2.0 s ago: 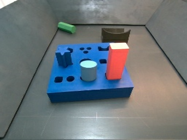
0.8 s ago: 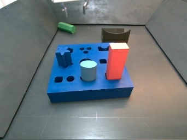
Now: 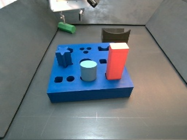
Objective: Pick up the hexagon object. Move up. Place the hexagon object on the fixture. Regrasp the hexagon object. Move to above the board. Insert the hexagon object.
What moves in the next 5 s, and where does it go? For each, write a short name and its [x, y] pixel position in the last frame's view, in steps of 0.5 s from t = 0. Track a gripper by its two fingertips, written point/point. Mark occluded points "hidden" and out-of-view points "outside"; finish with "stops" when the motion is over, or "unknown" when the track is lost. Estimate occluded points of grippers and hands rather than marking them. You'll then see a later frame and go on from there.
green hexagonal peg: [67, 27] [67, 27] [67, 27] [67, 27] [67, 27] [67, 28] [67, 28] [66, 23] [67, 18] [66, 14] [66, 9]
gripper: [80, 21]/[66, 24] [79, 26]/[65, 28] [75, 28]/[61, 31] [76, 29]/[63, 32] [73, 31]/[67, 32] [72, 31]/[66, 32] [71, 32]/[65, 33] [71, 26]/[65, 28] [71, 22]/[65, 24] [71, 18]/[65, 19] [71, 13]/[64, 15]

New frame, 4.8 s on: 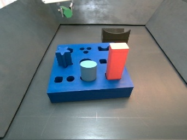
green hexagonal peg: [66, 12] [65, 6] [65, 0] hidden hidden hidden [87, 0] [92, 0] [97, 1] [103, 3] [109, 3]
gripper: [71, 15]/[64, 16] [70, 10]/[63, 11] [69, 3]/[62, 4] outside outside outside outside [97, 2]/[88, 2] [103, 2]/[94, 3] [110, 3]/[101, 3] [117, 3]/[108, 4]

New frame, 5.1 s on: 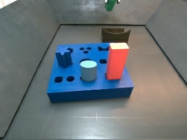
green hexagonal peg: [111, 3] [116, 3] [115, 12] [115, 25] [115, 31] stops
gripper: [118, 3]/[109, 4] [123, 3]/[114, 4] [121, 14]/[113, 15] [121, 29]/[113, 29] [121, 33]/[113, 33] [127, 26]/[109, 26] [130, 13]/[111, 13] [134, 4]/[113, 3] [135, 1]/outside [134, 2]/outside [133, 1]/outside

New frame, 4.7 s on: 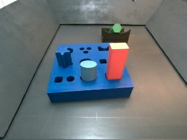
green hexagonal peg: [115, 31] [115, 31] [115, 31] [115, 31] [115, 31] [115, 31] [115, 31] [115, 29] [115, 21] [115, 13] hidden
gripper: [133, 1]/outside outside outside outside [127, 5]/[108, 4] [124, 19]/[107, 19] [123, 30]/[106, 30] [124, 31]/[107, 31] [119, 27]/[112, 27] [119, 13]/[111, 13] outside

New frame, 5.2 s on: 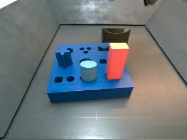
green hexagonal peg: hidden hidden hidden hidden hidden [82, 1] [77, 11] [73, 23] [71, 37] [68, 40] [65, 43]
gripper: outside outside outside outside outside outside [84, 5]/[70, 1] [80, 23]/[69, 20] [76, 35]/[66, 33] [70, 36]/[60, 34] [71, 44]/[61, 42]

